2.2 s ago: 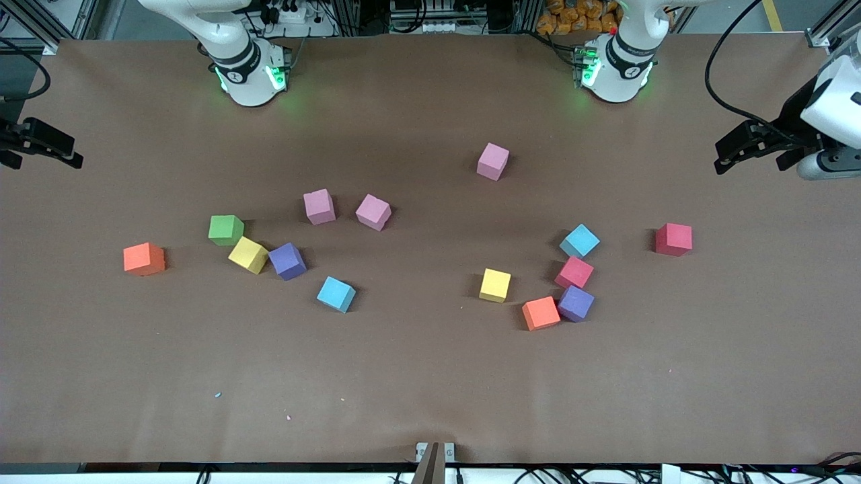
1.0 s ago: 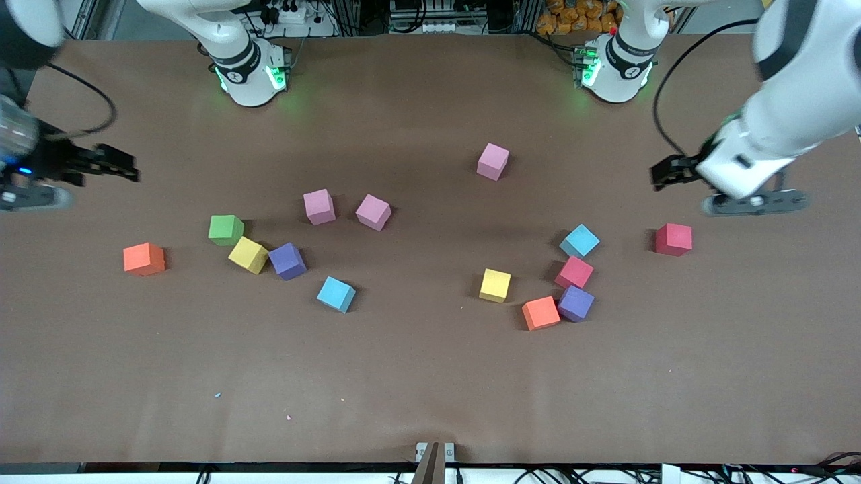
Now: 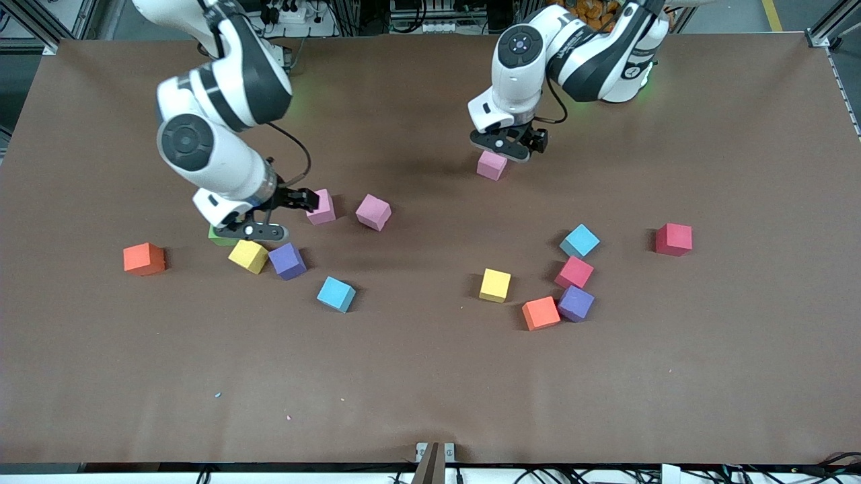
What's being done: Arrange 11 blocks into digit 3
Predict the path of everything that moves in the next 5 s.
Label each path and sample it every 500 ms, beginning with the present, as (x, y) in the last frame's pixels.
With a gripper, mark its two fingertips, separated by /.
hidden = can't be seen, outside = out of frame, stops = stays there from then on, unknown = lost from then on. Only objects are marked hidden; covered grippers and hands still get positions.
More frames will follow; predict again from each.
pink cube: (492, 161) (492, 161) (492, 161) (492, 161) (492, 161) (487, 161) (469, 162) (451, 163) (445, 164) stops
pink cube: (374, 212) (374, 212) (374, 212) (374, 212) (374, 212) (371, 212) (359, 210) (348, 208) (334, 211) (320, 214) (310, 215)
robot's left gripper: (494, 141)/(529, 153) (486, 143)/(517, 157) (480, 145)/(511, 158) (481, 149)/(511, 162) (481, 152)/(511, 163) (484, 160)/(503, 165) (470, 168)/(490, 169) (439, 157)/(458, 156) (433, 159)/(452, 159) stops
robot's right gripper: (270, 206)/(311, 209) (317, 203)/(349, 220) (348, 206)/(377, 225) (354, 207)/(382, 225) (355, 206)/(383, 223) (357, 206)/(384, 221) (352, 211)/(372, 219) (335, 207)/(358, 210) (322, 214)/(345, 210) (308, 228)/(329, 216) (296, 238)/(314, 221)

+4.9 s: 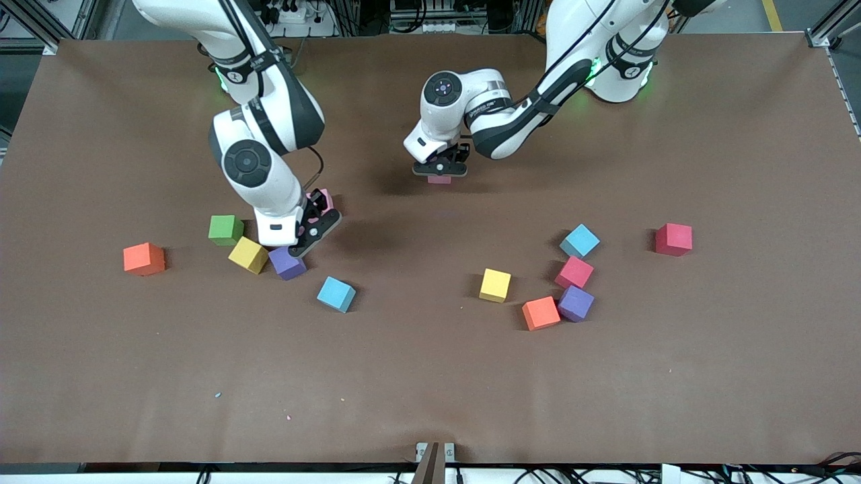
pink cube: (311, 215) (307, 216) (307, 215) (327, 209) (370, 193) (397, 171) (401, 165) (407, 165) (410, 164) stops
robot's left gripper: (428, 163)/(449, 164) (427, 168)/(460, 167) (423, 179)/(458, 175) (478, 229)/(512, 215) (518, 268)/(543, 240) (535, 282)/(550, 249) (540, 285)/(549, 249) (570, 305)/(574, 268) (578, 314)/(580, 277) (576, 334)/(573, 297) (566, 339)/(557, 302)
robot's right gripper: (299, 236)/(318, 220) (296, 239)/(311, 219) (297, 245)/(307, 222) (313, 240)/(317, 216) (377, 200)/(374, 178) (400, 181)/(397, 160) (403, 177)/(400, 157) (407, 180)/(406, 160) (413, 175)/(412, 156) stops

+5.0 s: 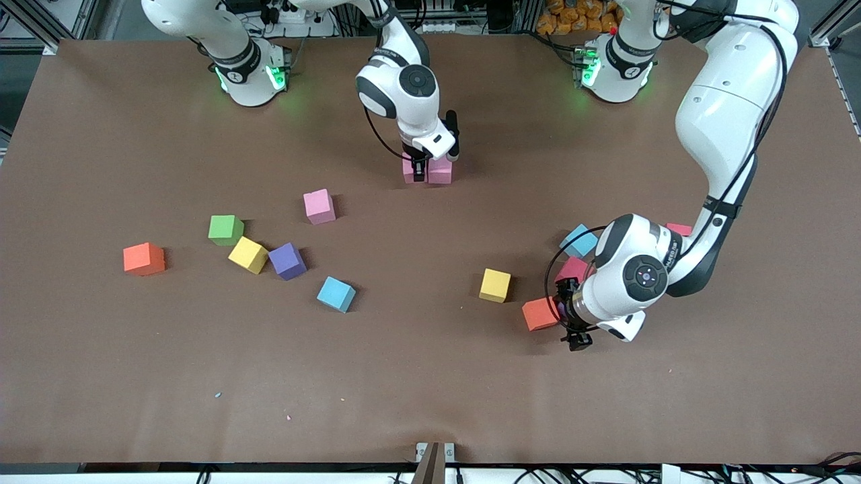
orange cube: (541, 313) (541, 313) (541, 313) (541, 315) (541, 319) (537, 306) (525, 275) (499, 237) (481, 205) (474, 180) (471, 169)
robot's left gripper: (566, 339)/(557, 302) (555, 336)/(545, 299) (549, 336)/(539, 299) (545, 333)/(537, 304) (544, 332)/(538, 311) (547, 329)/(541, 307) (531, 292)/(526, 269) (502, 252)/(496, 230) (473, 208)/(469, 188) (471, 186)/(469, 167) (470, 179)/(470, 161)
robot's right gripper: (417, 178)/(416, 159) (420, 182)/(419, 154) (419, 171)/(418, 140) (382, 197)/(389, 164) (362, 198)/(378, 168) (346, 174)/(376, 160) (307, 192)/(341, 181) (303, 205)/(337, 195) (301, 216)/(333, 204) (299, 217)/(331, 206) (307, 215)/(327, 208)

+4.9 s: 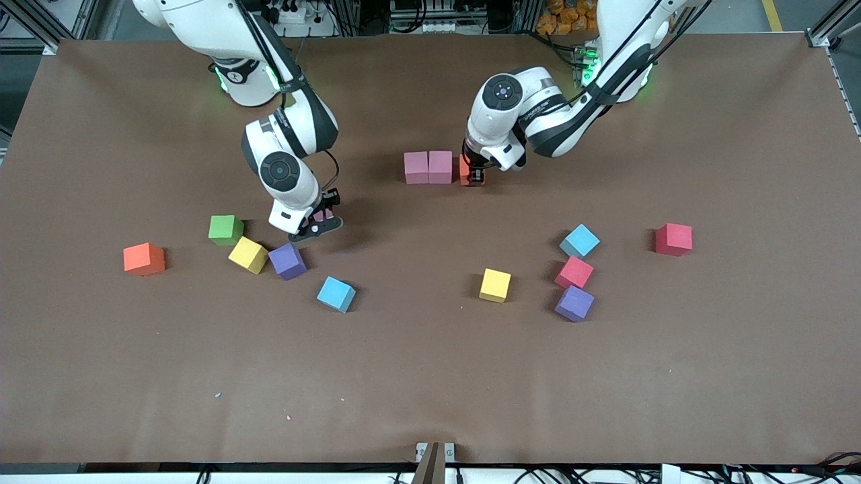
pink cube: (319, 206) (331, 206) (356, 209) (379, 210) (394, 210) (405, 207) (417, 204) (416, 202) stops
robot's left gripper: (471, 180)/(470, 161) (466, 178)/(465, 160) (465, 177)/(465, 159) (466, 180)/(466, 162) (460, 177)/(461, 160) (460, 177)/(460, 160) (462, 184)/(463, 158) (462, 186)/(463, 156) (462, 182)/(463, 153) (472, 191)/(471, 160) (504, 224)/(501, 191)
robot's right gripper: (303, 216)/(328, 207) (318, 209)/(338, 202) (344, 213)/(364, 209) (370, 211)/(390, 210) (387, 211)/(407, 211) (402, 209)/(422, 208) (405, 207)/(424, 206) (406, 204)/(425, 203) stops

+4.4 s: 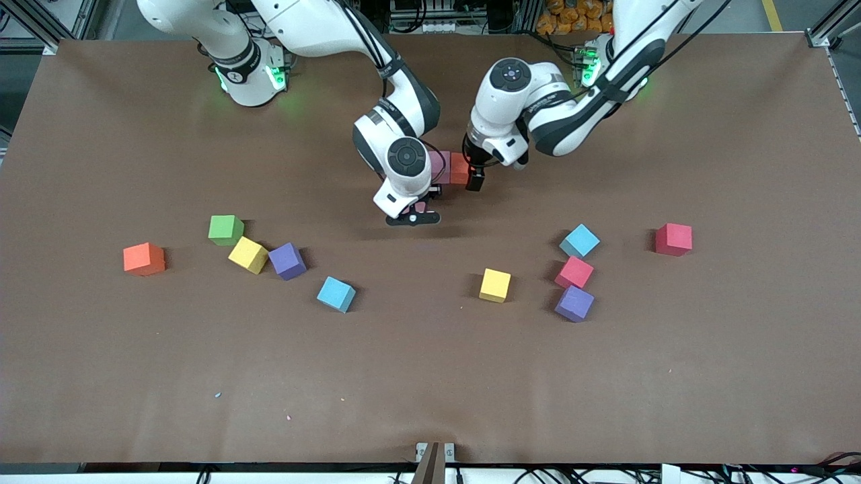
robot's left gripper: (469, 188)/(469, 157) (498, 218)/(495, 186) (546, 261)/(545, 225) (585, 288)/(596, 250) (613, 289)/(642, 257) (583, 301)/(614, 274) (539, 310)/(562, 278) (512, 300)/(528, 265) (507, 301)/(517, 265) (504, 304)/(513, 268) (499, 302)/(508, 267)
robot's right gripper: (403, 200)/(423, 199) (404, 199)/(423, 199) (406, 196)/(425, 196) (405, 195)/(425, 194) (401, 195)/(428, 194) (396, 191)/(431, 190) (362, 221)/(398, 226) (323, 258)/(357, 269) (316, 275)/(349, 286) (315, 284)/(347, 297) (322, 292)/(353, 306)

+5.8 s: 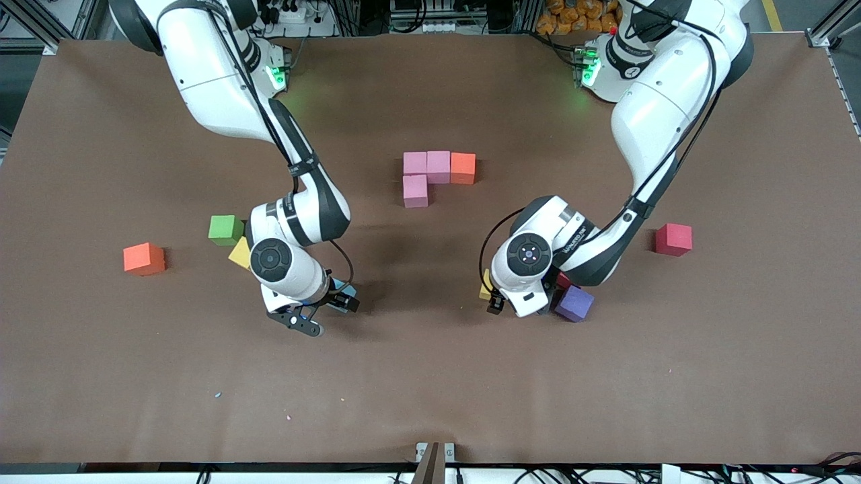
light blue cube: (336, 294) (336, 294) (350, 285) (395, 257) (421, 238) (422, 232) (419, 224) (418, 220) stops
yellow cube: (495, 285) (497, 286) (502, 288) (518, 280) (526, 269) (521, 267) stops
robot's left gripper: (494, 302)/(504, 268) (498, 300)/(505, 275) (503, 305)/(508, 285) (528, 295)/(530, 271) (535, 283)/(535, 259) (530, 281)/(530, 258) stops
robot's right gripper: (317, 294)/(349, 307) (321, 295)/(348, 306) (329, 294)/(351, 300) (379, 258)/(402, 260) (410, 236)/(433, 235) (405, 238)/(426, 236) (405, 231)/(426, 228) (404, 225)/(424, 223) stops

